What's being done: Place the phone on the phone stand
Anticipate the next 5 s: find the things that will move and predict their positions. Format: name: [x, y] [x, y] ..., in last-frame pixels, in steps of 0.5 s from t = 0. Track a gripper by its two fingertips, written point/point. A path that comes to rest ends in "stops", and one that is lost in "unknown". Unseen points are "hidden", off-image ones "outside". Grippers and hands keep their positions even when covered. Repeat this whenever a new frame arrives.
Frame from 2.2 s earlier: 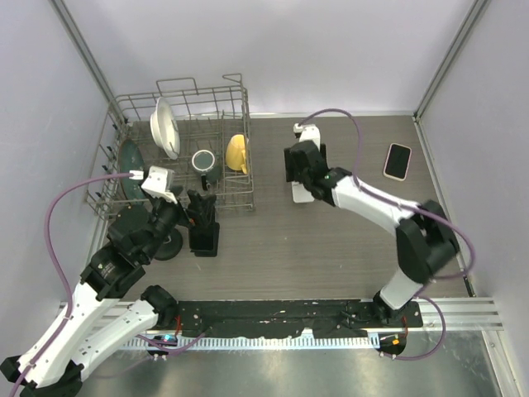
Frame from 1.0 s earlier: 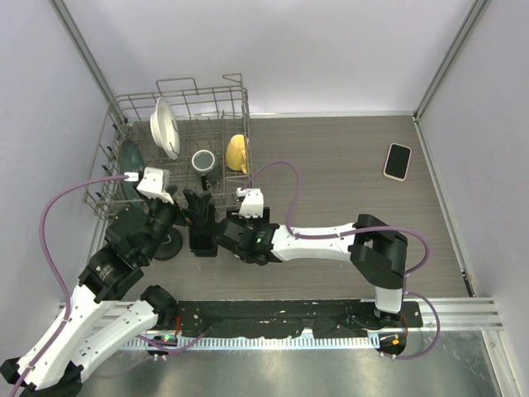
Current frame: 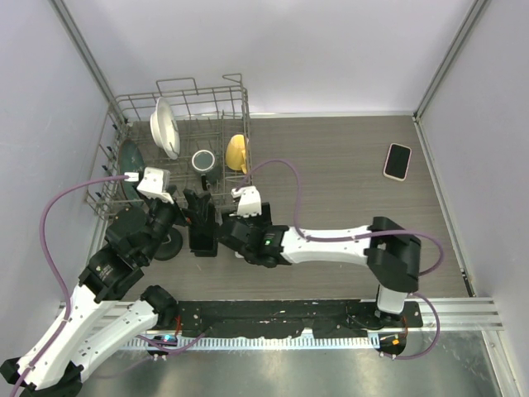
phone in pink case: [398, 161] [398, 161] [398, 161] [398, 161] [397, 161] [396, 161] [395, 161] [391, 162] [365, 172] [337, 182] [315, 191]
robot's left gripper: [176, 185]/[209, 191] [177, 185]/[209, 192] [177, 185]/[210, 192] [181, 186]/[213, 193] [183, 186]/[215, 194] [183, 186]/[215, 194] [184, 186]/[216, 194] [184, 186]/[216, 194] [183, 186]/[215, 193] [186, 186]/[218, 194] [230, 186]/[254, 191]
robot's right gripper: [234, 223]/[259, 218] [311, 190]/[337, 192] [390, 143]/[411, 157] [399, 162]/[417, 175] [390, 158]/[409, 169] [386, 158]/[406, 167] [384, 159]/[405, 166] [381, 160]/[402, 167] [355, 176]/[375, 185] [322, 186]/[342, 190] [303, 192]/[321, 191]

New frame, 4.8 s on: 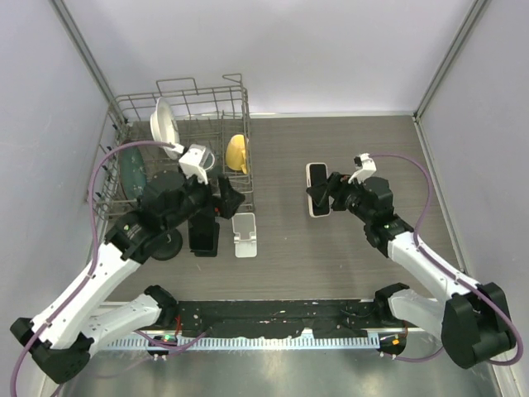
phone in pink case: [318, 189] [309, 196] [310, 198] [309, 201] [300, 199] [264, 166] [267, 175] [273, 173] [273, 171] [269, 177] [294, 179]
robot's left gripper: [217, 188]/[243, 195] [266, 191]/[290, 193] [286, 182]/[306, 182] [305, 186]/[309, 186] [296, 180]/[299, 180] [252, 152]/[256, 152] [254, 160]/[257, 160] [260, 159]/[262, 158] [255, 160]/[257, 159] [241, 176]/[254, 171] [186, 184]/[213, 184]
robot's right gripper: [309, 189]/[327, 190] [297, 200]/[315, 195] [301, 202]/[319, 194] [300, 207]/[317, 198] [294, 204]/[309, 193] [289, 204]/[304, 196] [289, 194]/[295, 193] [285, 183]/[283, 185] [285, 178]/[284, 179] [282, 182]/[281, 182] [305, 177]/[308, 176]

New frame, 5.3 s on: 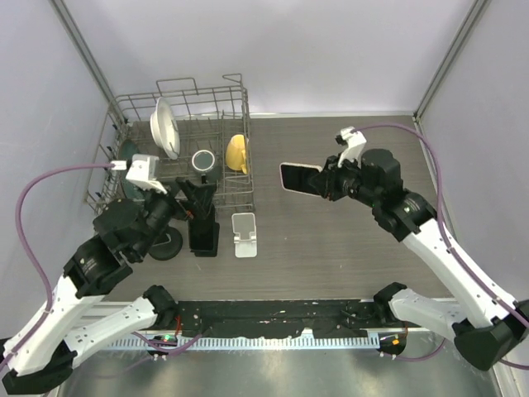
phone in pink case: [308, 179] [273, 239] [267, 251] [262, 257] [255, 247] [253, 240] [260, 236] [269, 226] [257, 228] [241, 224] [239, 225]
robot's left gripper: [186, 180]/[216, 184] [247, 212]/[264, 232] [258, 243]/[263, 260] [263, 257]/[263, 260] [252, 240]/[253, 242] [253, 235]/[254, 238] [254, 234]/[255, 238] [180, 190]/[209, 198] [159, 196]/[191, 202] stops
robot's right gripper: [310, 180]/[313, 179] [281, 231]/[282, 228] [275, 244]/[275, 241] [271, 250]/[271, 248] [263, 240]/[266, 221] [256, 226]/[257, 217] [256, 224]/[255, 221] [266, 208]/[268, 205] [249, 218]/[250, 215] [234, 213]/[235, 210] [232, 215]/[233, 212]

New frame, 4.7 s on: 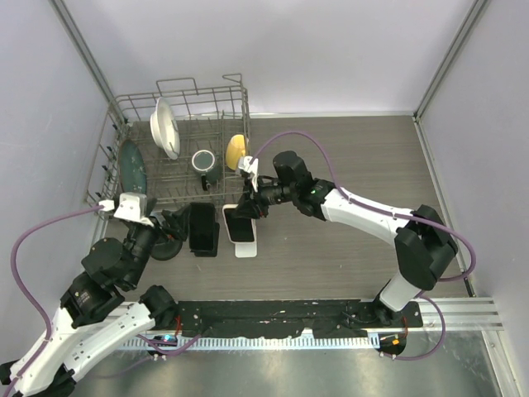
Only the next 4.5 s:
robot's right gripper: [232, 214]/[233, 211] [233, 215]/[233, 212] [235, 212]/[236, 209] [235, 213]/[235, 210] [235, 213]/[235, 210] [234, 213]/[236, 202] [234, 214]/[239, 198] [234, 215]/[241, 197] [239, 204]/[250, 186] [277, 183]/[300, 170]

